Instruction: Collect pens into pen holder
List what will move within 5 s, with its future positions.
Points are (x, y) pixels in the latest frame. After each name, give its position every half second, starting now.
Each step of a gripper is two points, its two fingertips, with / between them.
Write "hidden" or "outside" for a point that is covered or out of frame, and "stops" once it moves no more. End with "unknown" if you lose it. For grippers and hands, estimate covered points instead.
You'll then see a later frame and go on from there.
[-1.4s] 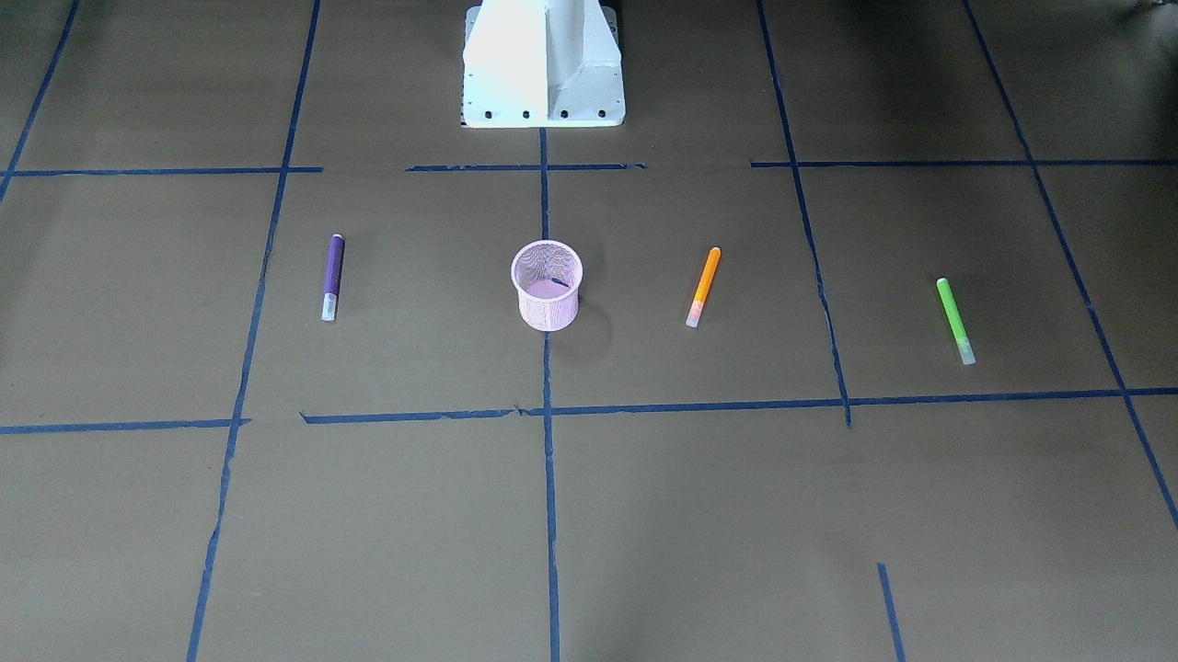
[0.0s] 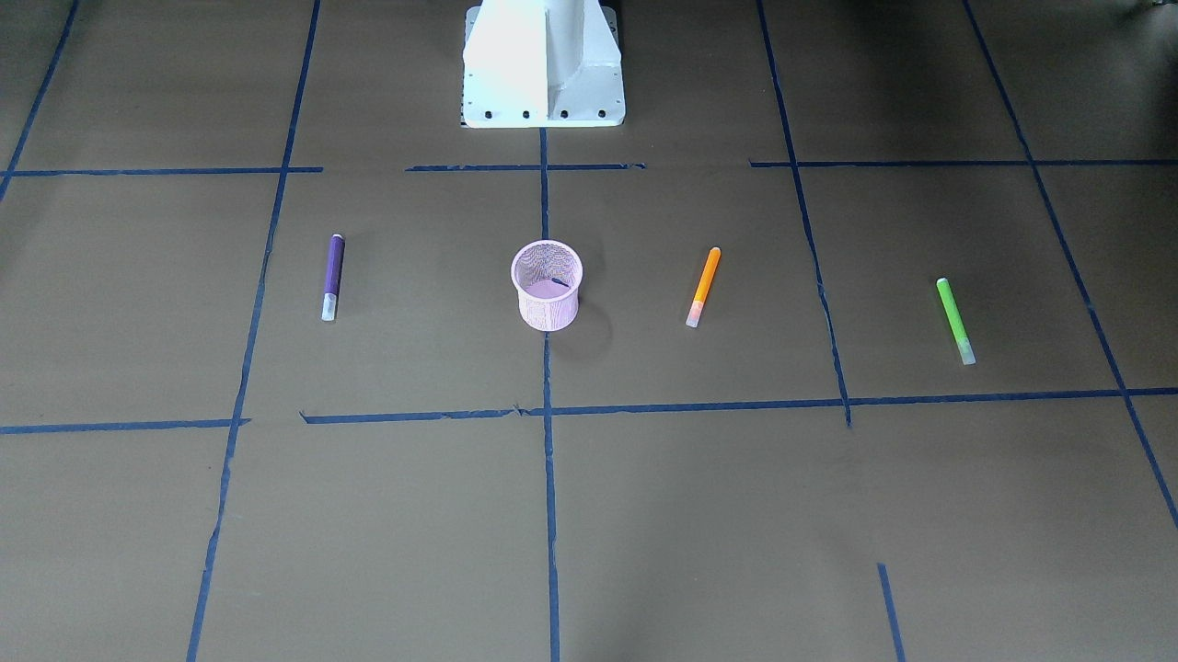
green pen: (955, 320) (955, 320) (955, 320) (955, 320) (955, 320) (955, 320) (955, 320) (955, 320) (952, 321) (933, 326) (913, 331)
robot's left gripper: outside outside (1165, 267)/(1098, 263) (1046, 302)/(981, 300) (1002, 329)/(942, 327) (1002, 345)/(942, 345) (1005, 352)/(945, 353) (999, 355)/(941, 356) (989, 357)/(944, 357) (969, 358)/(959, 359) (950, 360)/(939, 359)

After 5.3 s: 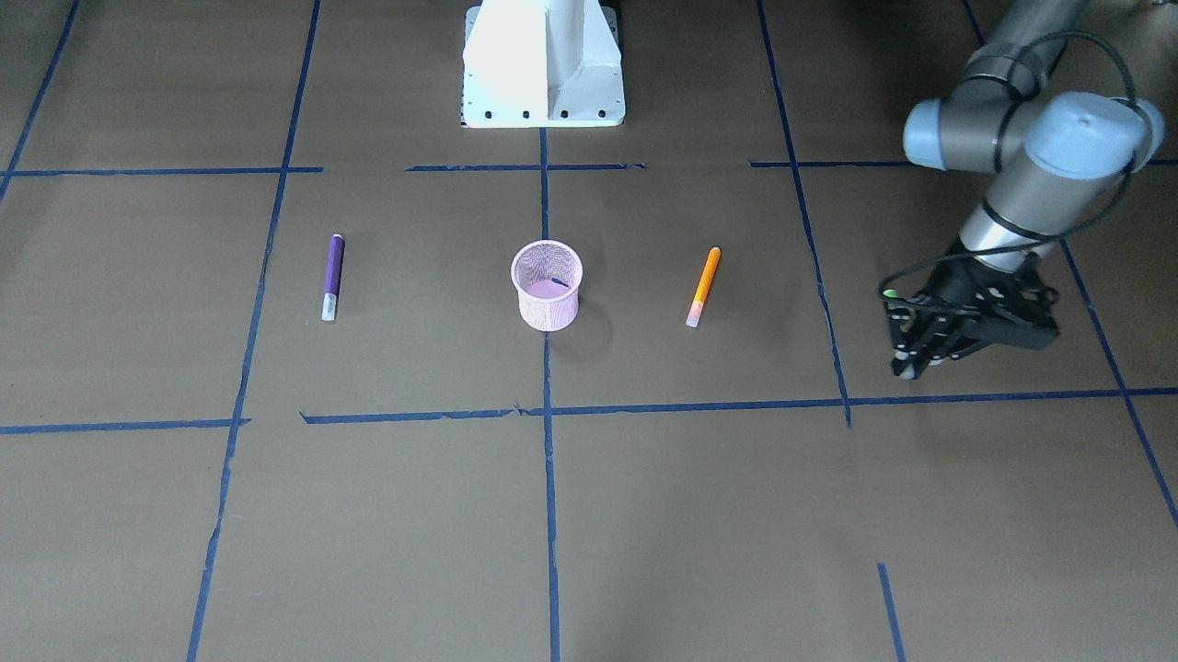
green pen: (900, 335) (762, 281) (643, 238) (597, 235) (554, 235) (559, 280) (555, 289) (548, 294) (535, 287) (543, 287) (551, 287)
robot's left gripper: (901, 375)/(888, 373) (742, 343)/(728, 338) (655, 245)/(641, 239) (615, 218)/(601, 212) (564, 254)/(550, 247) (571, 291)/(557, 286) (572, 305)/(559, 299) (584, 305)/(541, 287) (586, 294)/(528, 268) (581, 289)/(525, 262) (610, 291)/(553, 258)

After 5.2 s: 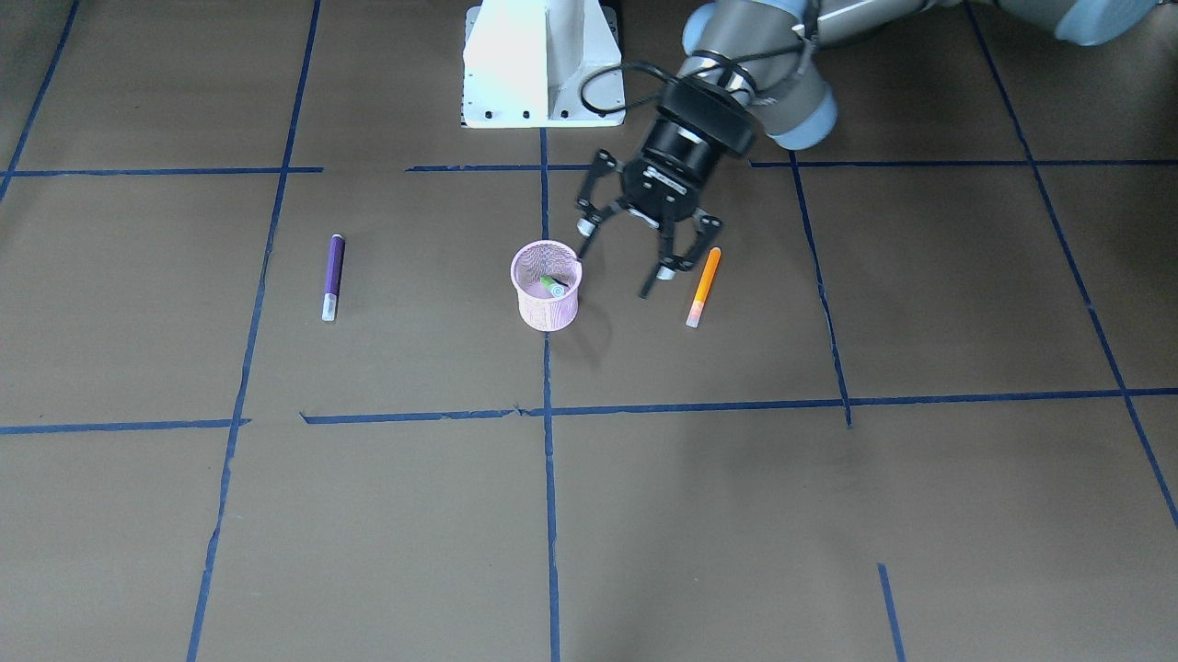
yellow pen: hidden hidden hidden hidden hidden hidden hidden hidden hidden (6, 320) (167, 312)
robot's left gripper: (652, 304)/(595, 272) (734, 323)/(682, 296) (745, 289)/(693, 270) (748, 271)/(695, 255) (748, 270)/(695, 254) (748, 270)/(694, 253) (747, 270)/(694, 253) (748, 272)/(695, 256) (739, 277)/(688, 261) (740, 300)/(684, 283) (738, 314)/(682, 298)
robot's right gripper: outside outside outside outside outside outside outside outside outside outside (177, 341)/(164, 348)

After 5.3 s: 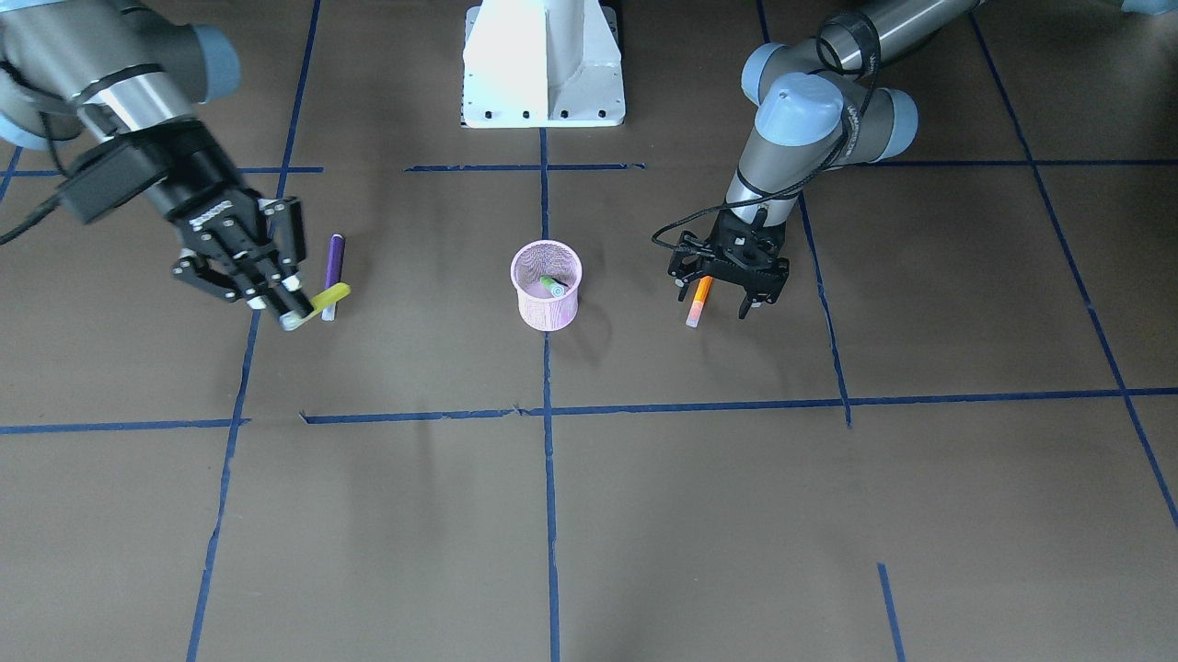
yellow pen: (317, 305) (391, 290) (465, 276) (529, 264) (536, 273) (544, 281) stops
robot's left gripper: (738, 315)/(682, 299) (737, 315)/(681, 299) (735, 315)/(679, 297) (735, 315)/(679, 297) (735, 315)/(679, 298) (728, 313)/(673, 295) (715, 315)/(662, 298) (717, 316)/(664, 299) (703, 316)/(678, 308) stops
robot's right gripper: (311, 317)/(298, 325) (454, 271)/(440, 279) (532, 241)/(519, 248) (534, 265)/(520, 270) (548, 261)/(508, 277) (566, 238)/(496, 268) (535, 247)/(464, 276) (479, 260)/(405, 284) (458, 262)/(382, 285) (446, 265)/(369, 287) (434, 267)/(357, 289)

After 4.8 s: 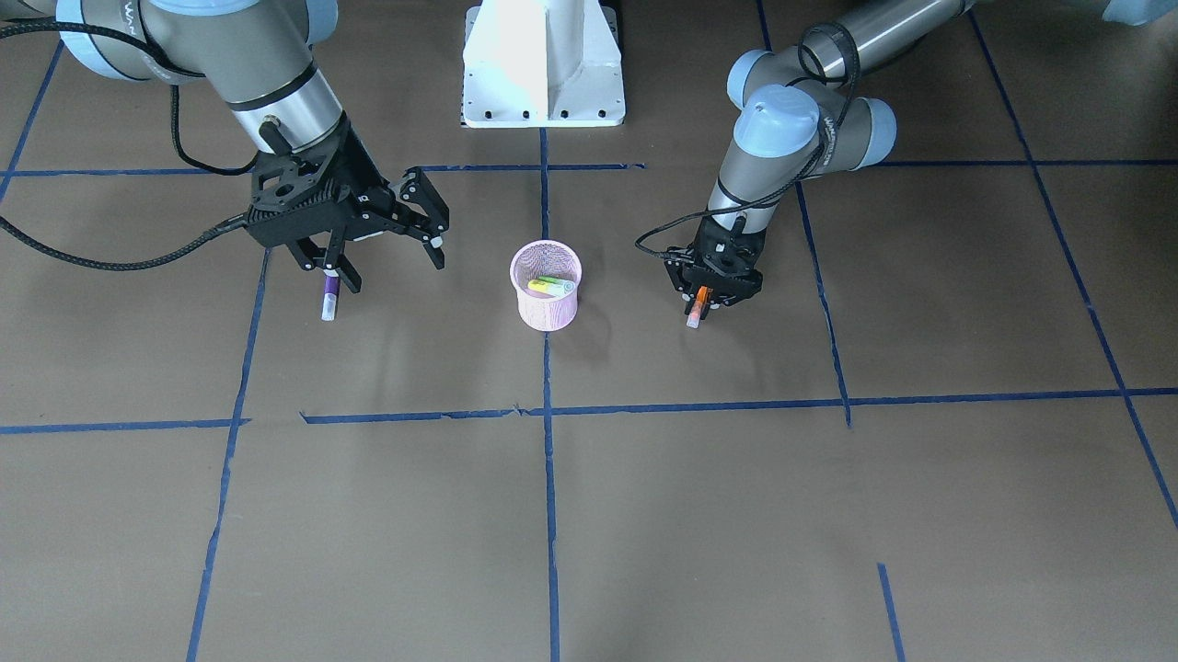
orange pen: (703, 287) (688, 263) (672, 239) (640, 238) (606, 240) (576, 253) (548, 269) (550, 282) (550, 283) (539, 282) (530, 281)
robot's left gripper: (701, 316)/(686, 311) (693, 305)/(681, 301) (672, 268)/(659, 262) (631, 233)/(618, 224) (608, 260)/(598, 248) (556, 267)/(547, 255) (537, 292)/(528, 280) (543, 307)/(534, 296) (540, 304)/(531, 294) (545, 307)/(522, 279) (562, 303)/(516, 244)
robot's right gripper: (440, 265)/(363, 288) (406, 278)/(327, 294) (327, 296)/(248, 303) (291, 306)/(215, 307) (294, 305)/(218, 306) (295, 304)/(220, 305) (299, 303)/(224, 303) (304, 301)/(229, 301) (304, 302)/(229, 302) (303, 302)/(229, 302) (319, 297)/(246, 297)

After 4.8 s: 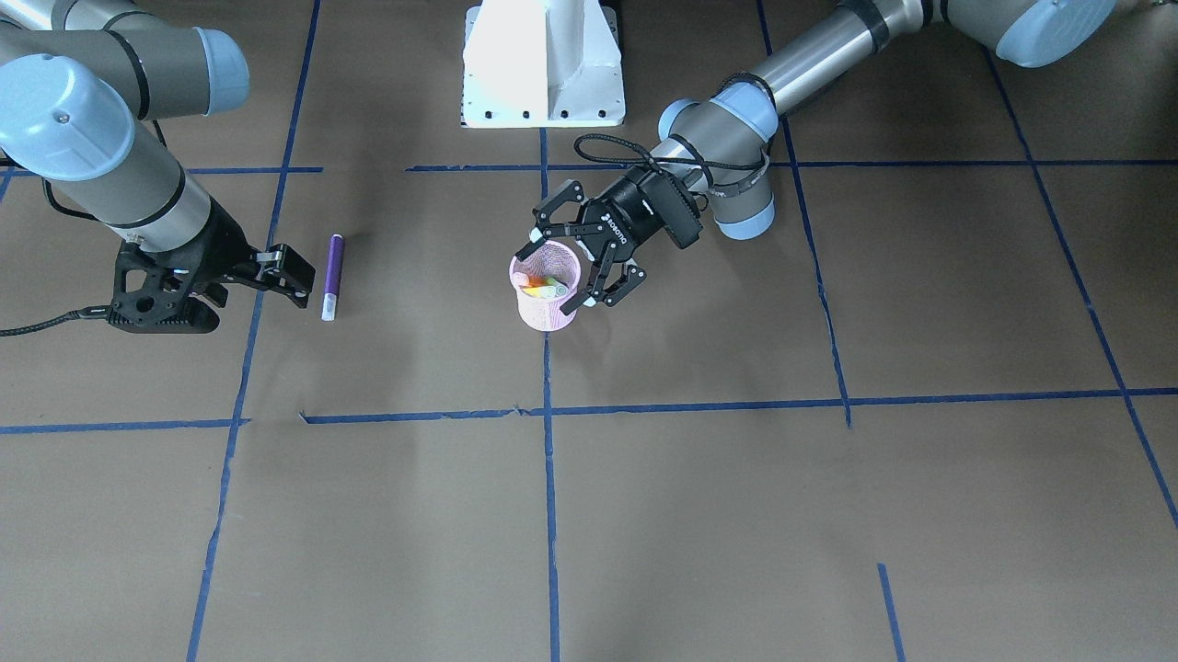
purple pen: (333, 276) (333, 276) (333, 276) (333, 276) (334, 277) (335, 277) (342, 276) (365, 269) (388, 262) (430, 260) (476, 258)
robot's left gripper: (561, 309)/(516, 252) (568, 301)/(518, 240) (615, 305)/(558, 246) (637, 311)/(579, 254) (645, 314)/(587, 257) (655, 317)/(597, 260) (661, 318)/(603, 263) (747, 341)/(689, 296) (870, 354)/(810, 318) (929, 357)/(867, 324) (955, 356)/(893, 325)
robot's right gripper: (309, 300)/(235, 300) (343, 295)/(272, 293) (367, 304)/(301, 300) (355, 301)/(292, 297) (355, 301)/(300, 298) (347, 302)/(318, 300) (342, 300)/(330, 299) (354, 282)/(341, 283) (401, 279)/(386, 281) (510, 232)/(495, 238) (530, 234)/(516, 240)

